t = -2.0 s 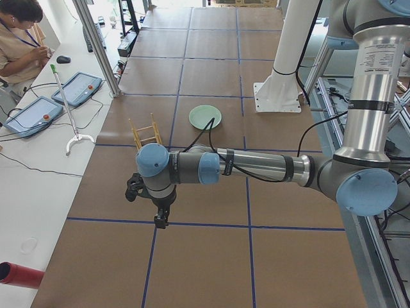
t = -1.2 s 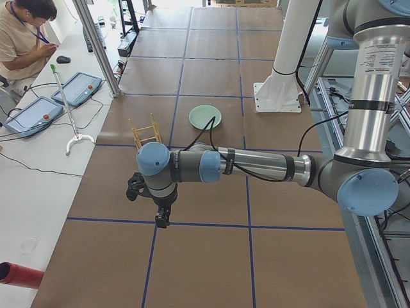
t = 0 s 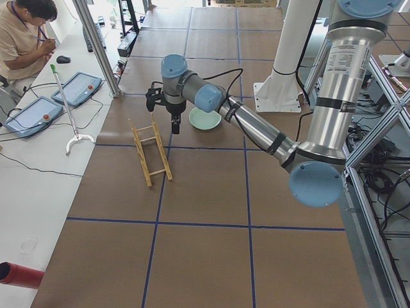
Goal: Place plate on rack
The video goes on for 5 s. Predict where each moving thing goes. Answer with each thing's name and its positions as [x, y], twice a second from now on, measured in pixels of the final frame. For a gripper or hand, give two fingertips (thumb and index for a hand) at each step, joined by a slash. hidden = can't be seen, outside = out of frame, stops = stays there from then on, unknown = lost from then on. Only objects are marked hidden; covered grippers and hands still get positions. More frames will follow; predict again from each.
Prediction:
pale green plate: [205, 117] [205, 117] [205, 117] [205, 117] [205, 117] [204, 117] [198, 111] [175, 90] [157, 79] [145, 86] [134, 94]
robot's left gripper: [176, 134]/[178, 116] [188, 112]/[185, 98] [197, 112]/[192, 102] [197, 111]/[194, 103] [199, 112]/[196, 105] [200, 112]/[198, 109] [197, 106]/[197, 105] [175, 71]/[175, 71] [151, 61]/[151, 61] [142, 74]/[142, 73] [137, 80]/[137, 79]

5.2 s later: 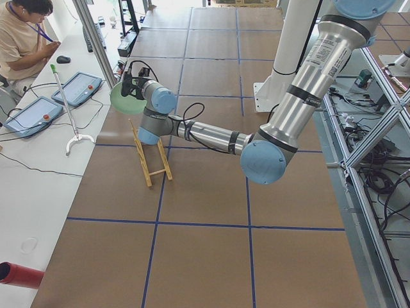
pale green plate: [129, 97] [134, 104] [138, 110] [140, 116] [141, 120] stops
hand on the left: [56, 43]/[60, 44] [56, 43]/[60, 44] [56, 43]/[60, 44] [56, 43]/[60, 44] [56, 43]/[60, 44] [56, 43]/[60, 44] [56, 43]/[60, 44] [56, 43]/[60, 44] [54, 43]/[58, 44] [51, 42]/[54, 44] [47, 42]/[51, 45]
robot's left gripper: [137, 81]/[138, 81] [140, 88]/[140, 87] [145, 94]/[145, 94] [147, 99]/[148, 99] [146, 104]/[146, 103] [146, 105]/[146, 105] [144, 105]/[145, 105] [143, 111]/[145, 96] [141, 108]/[143, 89] [139, 135]/[143, 114] [131, 175]/[139, 154]

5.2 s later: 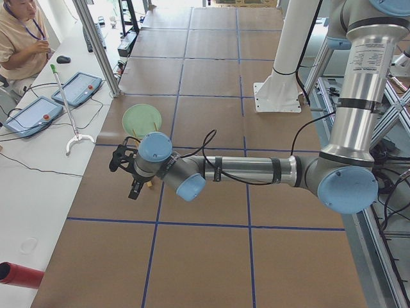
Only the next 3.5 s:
hand on the left: [46, 42]/[49, 45] [44, 40]/[47, 43] [42, 38]/[46, 40] [38, 34]/[41, 35] [28, 23]/[29, 21] [26, 20]/[25, 17] [36, 30]/[37, 30] [46, 40]/[49, 42]
robot's left gripper: [133, 192]/[142, 171] [154, 233]/[162, 210] [163, 234]/[171, 211] [171, 231]/[178, 207] [168, 230]/[176, 207] [164, 223]/[172, 200] [164, 221]/[171, 198] [167, 224]/[173, 201]

